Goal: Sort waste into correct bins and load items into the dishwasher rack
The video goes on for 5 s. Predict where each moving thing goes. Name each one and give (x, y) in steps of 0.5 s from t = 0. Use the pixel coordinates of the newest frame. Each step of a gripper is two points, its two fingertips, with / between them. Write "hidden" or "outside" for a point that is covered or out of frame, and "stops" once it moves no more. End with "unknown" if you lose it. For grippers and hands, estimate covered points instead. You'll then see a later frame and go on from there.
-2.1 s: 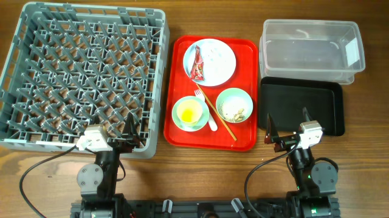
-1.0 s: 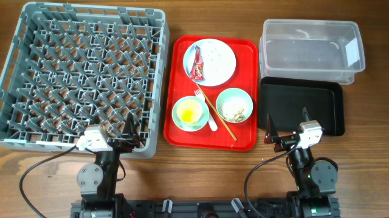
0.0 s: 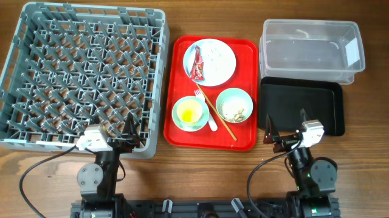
crumpled white napkin: (214, 58) (214, 58) (214, 58) (214, 58) (214, 58) (214, 58) (214, 58) (241, 52) (282, 50) (281, 62) (281, 62)
robot's left gripper: (98, 117)/(129, 114) (98, 118)/(129, 112) (107, 118)/(137, 110) stops
robot's right gripper: (268, 115)/(300, 110) (269, 90)/(302, 86) (257, 68)/(287, 65) (228, 43)/(262, 35) (201, 40)/(227, 35) (199, 47)/(219, 47) (205, 55)/(218, 56) (236, 40)/(238, 40) (275, 26)/(299, 35) (193, 45)/(218, 46) (191, 67)/(208, 70)

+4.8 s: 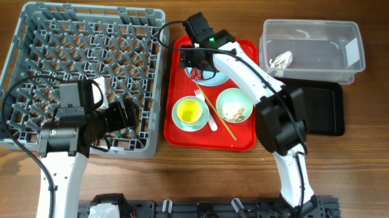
red wrapper: (197, 65) (206, 69) (254, 56) hidden hidden (295, 62) (295, 62) (295, 62) (295, 62) (295, 62) hidden
pale green bowl: (234, 105) (234, 105) (234, 105) (234, 105) (234, 105) (234, 105) (235, 105) (236, 105) (236, 105) (240, 98) (262, 93)
rice and food scraps: (233, 111) (233, 111) (233, 111) (233, 111) (233, 111) (233, 111) (234, 111) (235, 111) (235, 111) (239, 104) (263, 99)
robot's right gripper: (185, 61)/(208, 64) (201, 71)/(203, 71) (270, 34)/(271, 35) (284, 37)/(301, 46) (265, 74)/(285, 78) (210, 97)/(228, 97) (217, 104)/(220, 105) (217, 95)/(230, 98) (215, 100)/(223, 102) (220, 101)/(221, 101) (251, 79)/(252, 79)

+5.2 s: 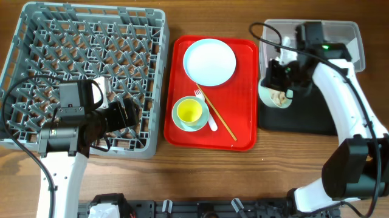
pale green bowl: (275, 92) (278, 96) (293, 87) (298, 79) (298, 78) (296, 83) (287, 92) (266, 75) (228, 64) (211, 67) (211, 68)
rice and food scraps: (278, 97) hidden hidden (301, 108) stops
robot's right gripper: (262, 85)/(262, 85) (274, 92)/(274, 92) (302, 76)/(302, 77) (308, 68)/(307, 68) (306, 71)/(306, 71) (303, 73)/(303, 73) (294, 84)/(294, 84) (271, 78)/(271, 78) (206, 53)/(206, 53) (200, 78)/(205, 76) (203, 88)/(217, 84)

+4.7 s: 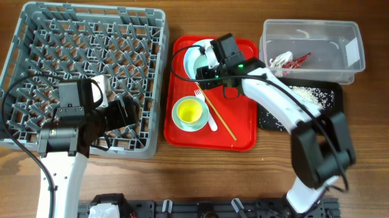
yellow cup: (190, 111) (190, 111) (194, 101) (198, 90) (200, 81) (190, 77) (187, 80) (184, 83) (184, 82) (184, 79) (149, 90)
robot's left gripper: (107, 115)/(137, 107) (107, 115)/(137, 107) (107, 115)/(137, 107) (109, 110)/(139, 103) (148, 81)/(166, 84) (172, 79)/(179, 94) (175, 77)/(181, 94) (176, 78)/(180, 92) (176, 79)/(180, 91) (175, 80)/(179, 87) (135, 82)/(146, 81)
robot's right gripper: (197, 77)/(211, 73) (198, 105)/(212, 102) (199, 113)/(201, 113) (215, 83)/(215, 83) (203, 86)/(204, 86) (192, 80)/(192, 80) (191, 81)/(191, 82) (185, 86)/(185, 86) (185, 86)/(185, 86) (185, 84)/(185, 85) (216, 79)/(222, 83)

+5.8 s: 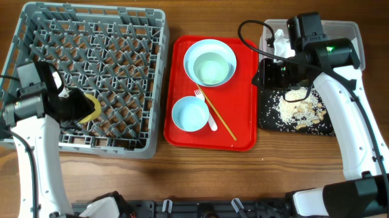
yellow cup: (88, 108) (95, 112) (100, 116) (100, 113) (100, 113) (100, 113) (100, 113) hidden hidden (100, 113) (100, 113)
light blue bowl: (190, 114) (190, 114) (190, 114) (190, 114) (190, 114) (188, 113) (179, 104) (149, 71) (133, 61) (116, 52) (108, 68)
robot's left gripper: (77, 115)/(91, 106) (86, 117)/(98, 108) (81, 117)/(107, 99) (160, 81)/(189, 83) (201, 113)/(217, 119) (200, 117)/(207, 120) (200, 120)/(200, 120) (167, 64)/(167, 64) (133, 45)/(133, 45) (123, 47)/(123, 47) (95, 73)/(101, 58)
robot's right gripper: (253, 81)/(263, 83) (253, 81)/(263, 83) (249, 83)/(268, 85) (289, 70)/(318, 86) (290, 72)/(319, 88) (290, 74)/(319, 90) stops

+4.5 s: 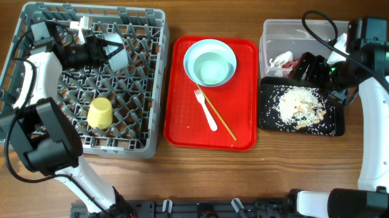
pale green bowl: (211, 68) (211, 68) (211, 68) (211, 68) (211, 68) hidden hidden hidden hidden (193, 65) (188, 62)
light blue bowl: (116, 52) (108, 68) (100, 75) stops
light blue plate: (210, 62) (210, 62) (210, 62) (210, 62) (210, 62) (208, 62) (201, 65) (192, 68) (191, 71) (195, 76) (198, 78)
white plastic fork: (206, 110) (206, 110) (206, 110) (206, 110) (206, 110) (206, 110) (204, 111) (201, 112) (200, 113) (200, 113) (201, 119)
robot's left gripper: (123, 47)/(123, 47) (95, 73)/(101, 58) (85, 64)/(96, 50) (185, 49)/(212, 60) (201, 37)/(229, 45) (215, 74)/(230, 79) (219, 81)/(219, 81) (219, 76)/(219, 76) (213, 59)/(213, 59) (211, 65)/(211, 65) (206, 61)/(206, 61)

